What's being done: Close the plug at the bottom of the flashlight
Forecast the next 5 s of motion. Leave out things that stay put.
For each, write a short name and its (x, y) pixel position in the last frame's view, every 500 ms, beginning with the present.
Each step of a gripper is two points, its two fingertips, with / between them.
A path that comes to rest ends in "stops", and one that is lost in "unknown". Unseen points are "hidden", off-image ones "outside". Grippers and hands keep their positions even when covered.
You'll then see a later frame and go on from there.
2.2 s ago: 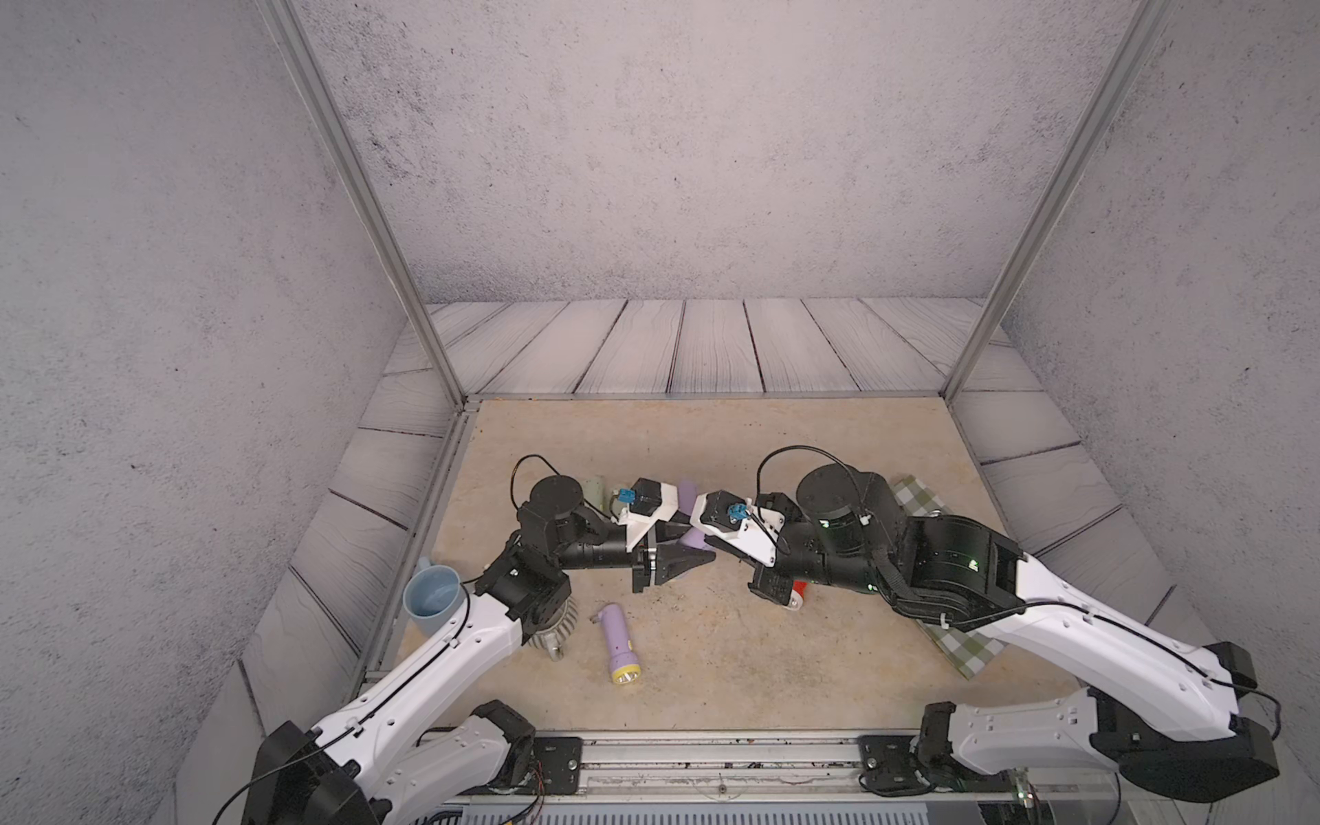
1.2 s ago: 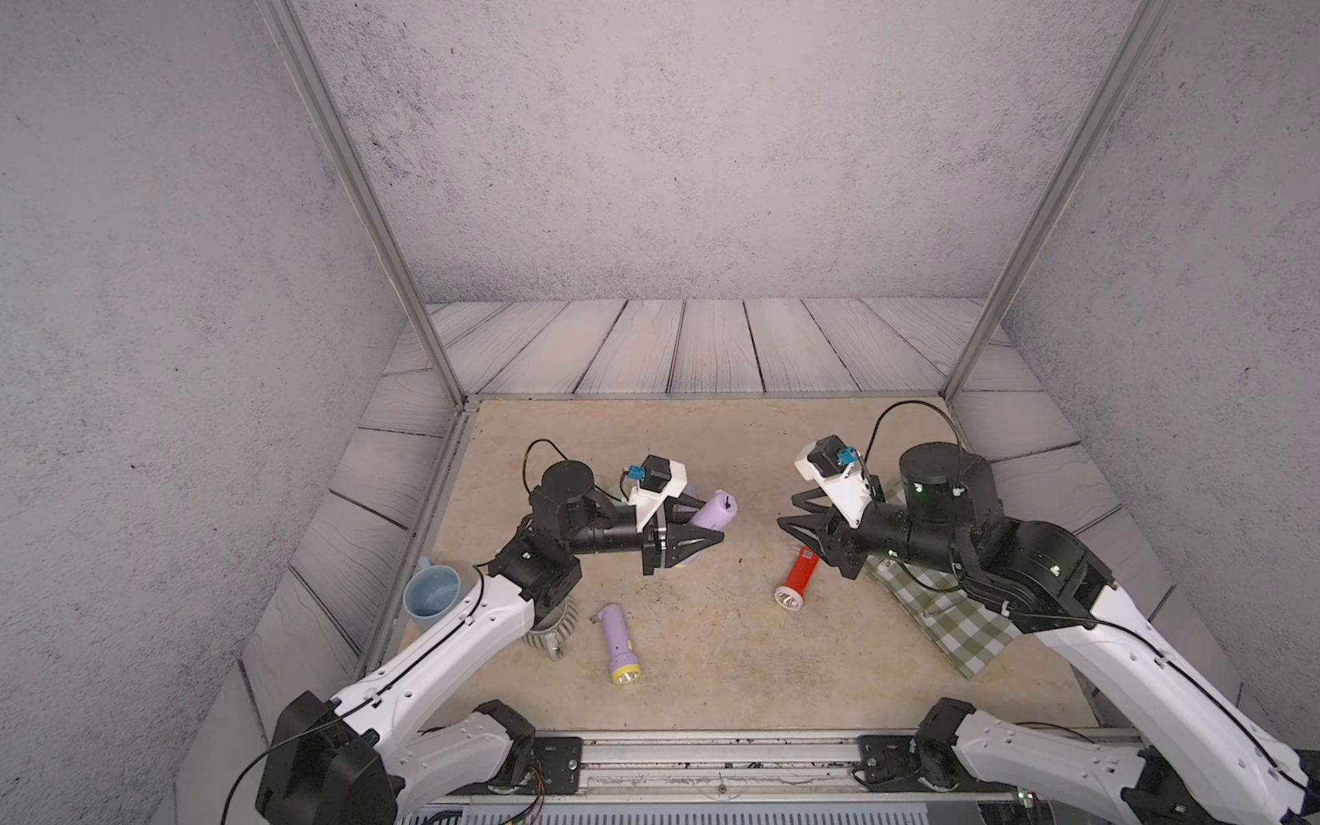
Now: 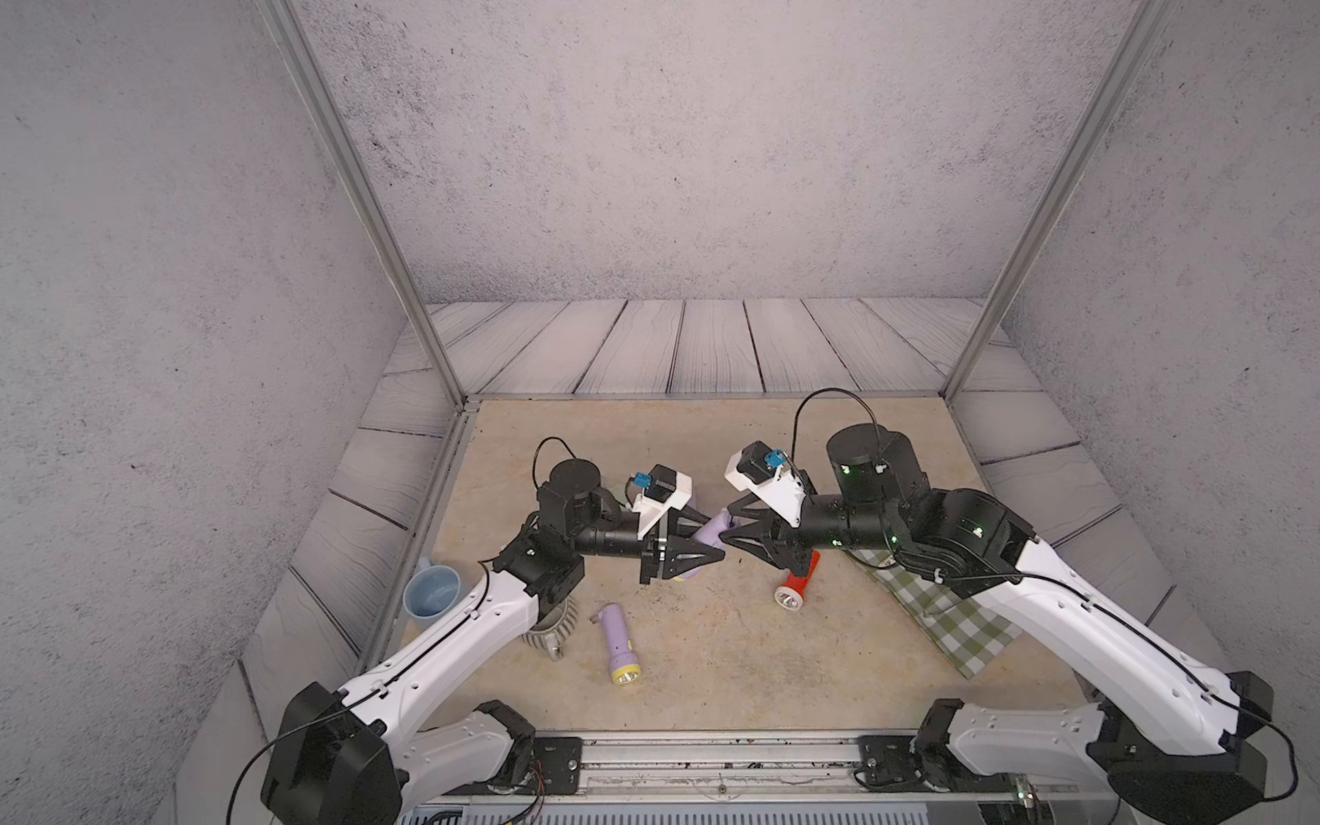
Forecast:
purple flashlight with yellow head: (701, 542) (701, 542) (703, 530) (706, 500) (708, 489) (721, 511) stops
robot's left gripper: (723, 530)/(724, 553) (722, 529)/(723, 551) (721, 524)/(723, 546) (718, 478)/(729, 489) (706, 480)/(723, 481) (724, 506)/(742, 505) (718, 514)/(735, 513) (716, 509)/(733, 509) (711, 508)/(736, 508) (724, 465)/(756, 467) (763, 531)/(792, 545)
robot's right gripper: (720, 539)/(729, 514) (722, 532)/(726, 522) (724, 552)/(725, 548) (762, 566)/(766, 557) (798, 567)/(805, 561) (828, 568)/(838, 564) (824, 572)/(833, 567) (819, 572)/(829, 567) (818, 574)/(828, 569) (819, 573)/(830, 568) (842, 567)/(874, 560)

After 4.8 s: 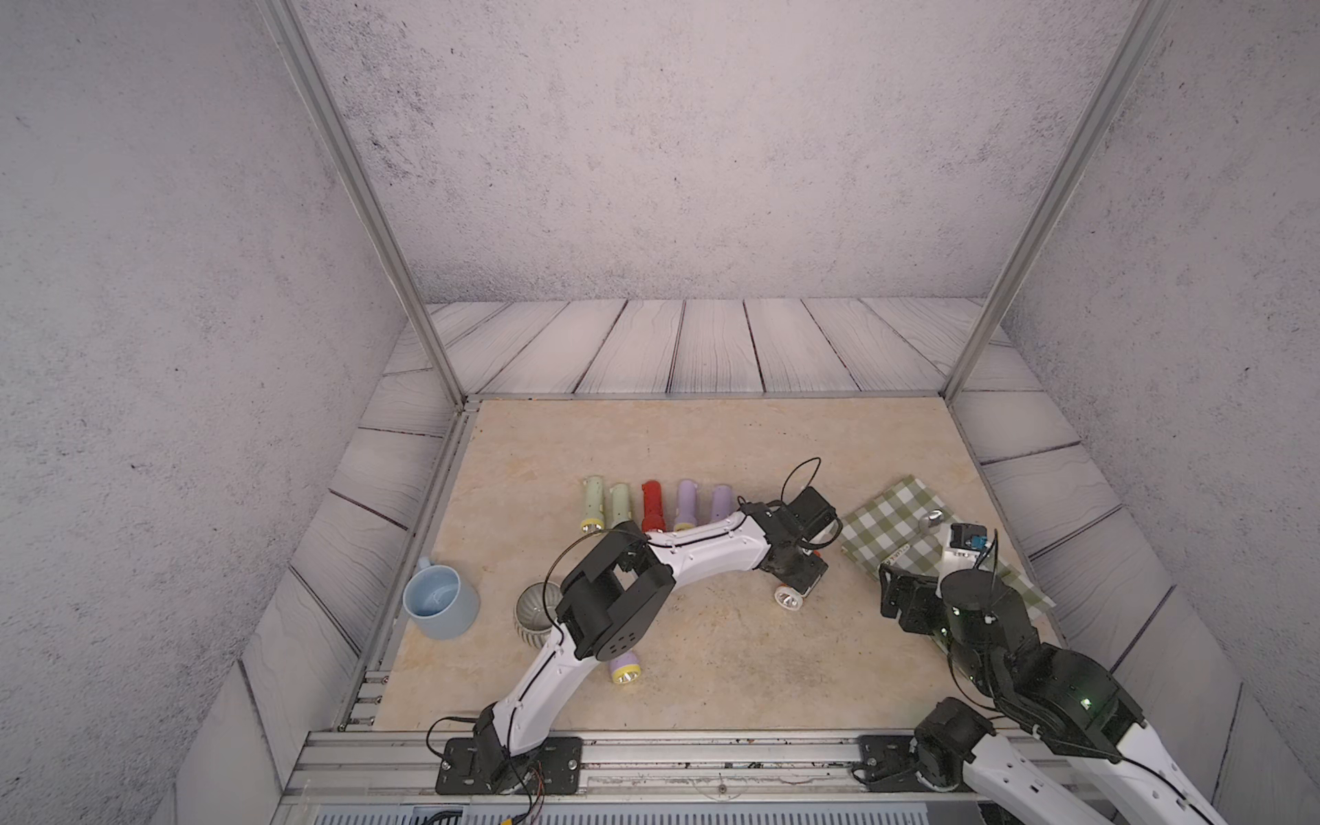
red flashlight with white head: (796, 577) (793, 574) (790, 571) (779, 563) (760, 537) (727, 539) (712, 540) (704, 551) stops
robot's left gripper: (743, 484)/(775, 491) (786, 556)/(815, 574) (797, 561)/(824, 580) (788, 563)/(814, 582) (791, 563)/(807, 575) (772, 541)/(789, 554) (727, 518)/(743, 534) (715, 522)/(727, 544) (720, 543)/(728, 569) stops
robot's right gripper: (835, 566)/(852, 560) (850, 569)/(900, 564) (878, 568)/(934, 574) (884, 567)/(940, 577) (886, 568)/(940, 579) (876, 567)/(927, 576) (853, 543)/(891, 544) (781, 518)/(809, 507) (761, 520)/(771, 494) (754, 552)/(763, 522) (734, 563)/(746, 519)

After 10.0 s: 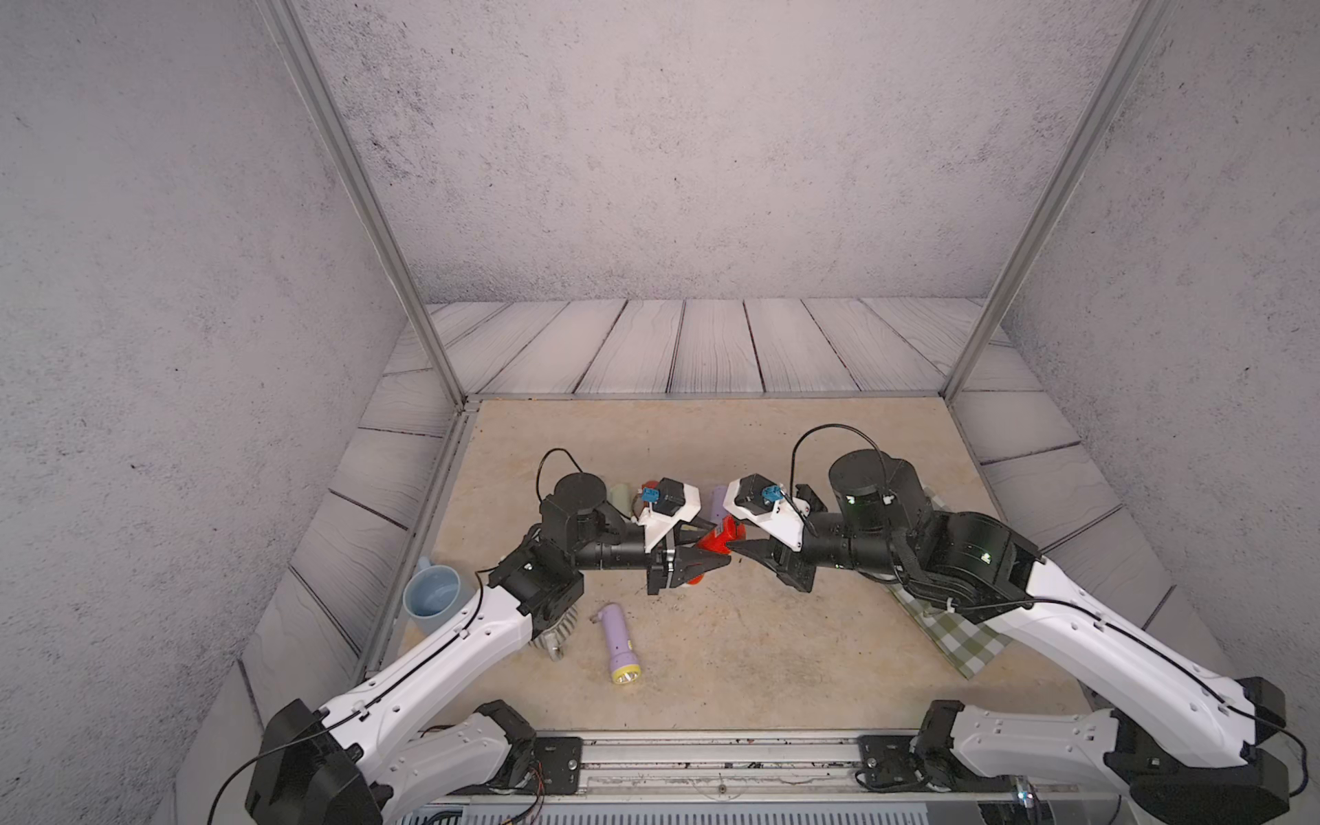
red flashlight with white head: (714, 547) (710, 548) (712, 539) (714, 530) (717, 511) (729, 480) (751, 483) (755, 510) stops
robot's left gripper: (726, 534)/(730, 557) (723, 535)/(727, 558) (723, 530)/(728, 553) (723, 516)/(730, 538) (722, 499)/(731, 517) (730, 469)/(747, 478) (747, 476)/(766, 479) (753, 501)/(771, 503) (753, 507)/(771, 509) stops
robot's right gripper: (726, 547)/(733, 523) (727, 542)/(730, 534) (729, 553)/(730, 552) (750, 582)/(751, 579) (782, 579)/(785, 576) (837, 553)/(843, 551) (855, 544)/(861, 542) stops

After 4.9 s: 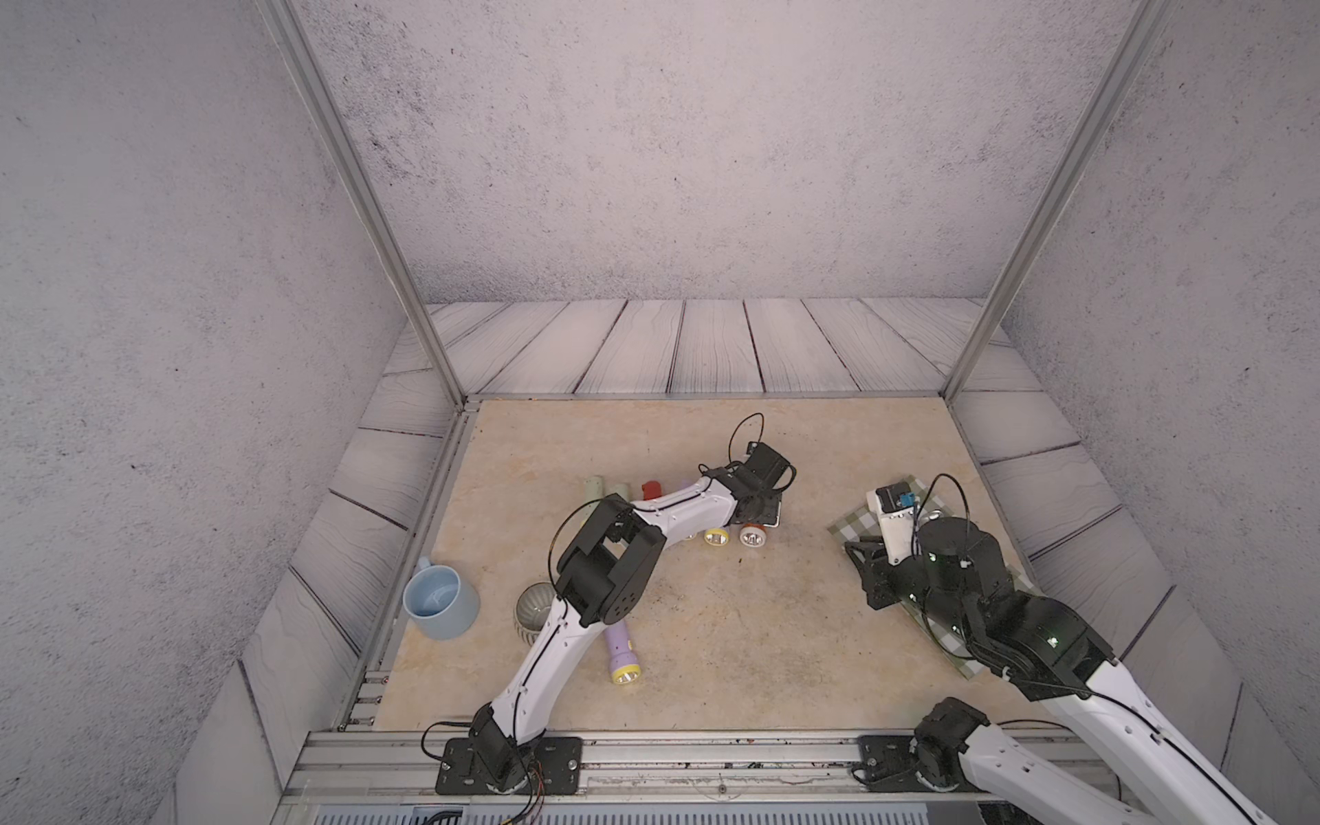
purple flashlight with yellow head: (619, 641) (619, 641) (619, 641) (620, 641) (622, 641) (624, 641) (629, 641) (643, 633) (668, 565) (699, 570) (725, 570)
robot's left gripper: (743, 507)/(774, 510) (739, 460)/(774, 461) (642, 516)/(679, 519) (615, 589)/(652, 589) (594, 633)/(628, 627) (607, 635)/(637, 629) (621, 623)/(647, 620) (638, 611)/(660, 610) (678, 532)/(697, 541) (722, 546)/(732, 572) (762, 551)/(763, 581)
robot's right gripper: (848, 545)/(862, 541) (842, 547)/(867, 540) (812, 553)/(840, 545) (793, 546)/(821, 539) (785, 548)/(811, 540) (785, 549)/(811, 540) (785, 549)/(811, 540) (785, 549)/(811, 540) (790, 547)/(815, 539) (809, 540)/(830, 532) (806, 549)/(821, 530)

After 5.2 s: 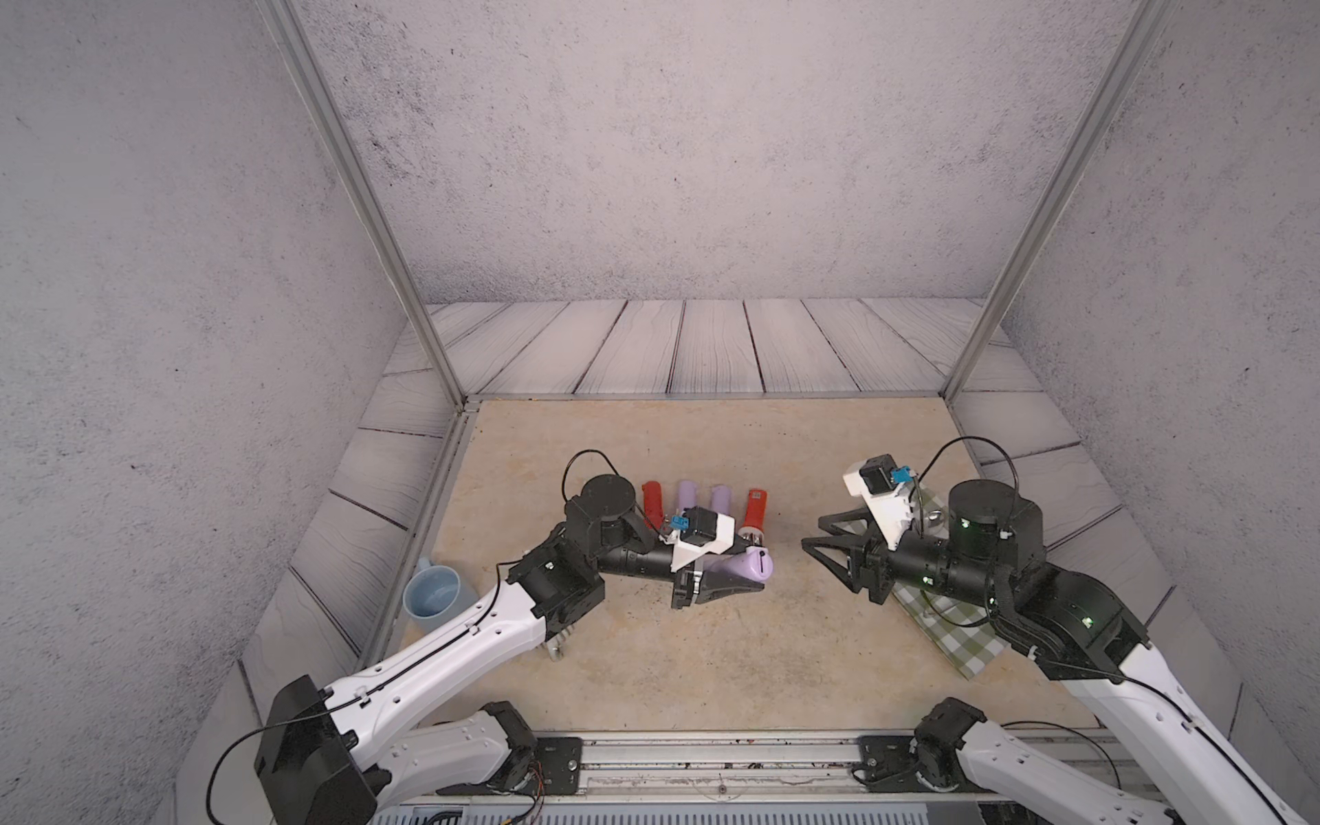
robot's left gripper: (763, 553)/(763, 583) (760, 567)/(753, 598) stops
robot's right gripper: (804, 543)/(820, 523) (795, 559)/(810, 529) (776, 567)/(798, 520) (755, 578)/(770, 532) (749, 597)/(759, 560) (749, 597)/(758, 564) (747, 598)/(755, 567) (755, 595)/(769, 549) (743, 596)/(755, 555) stops

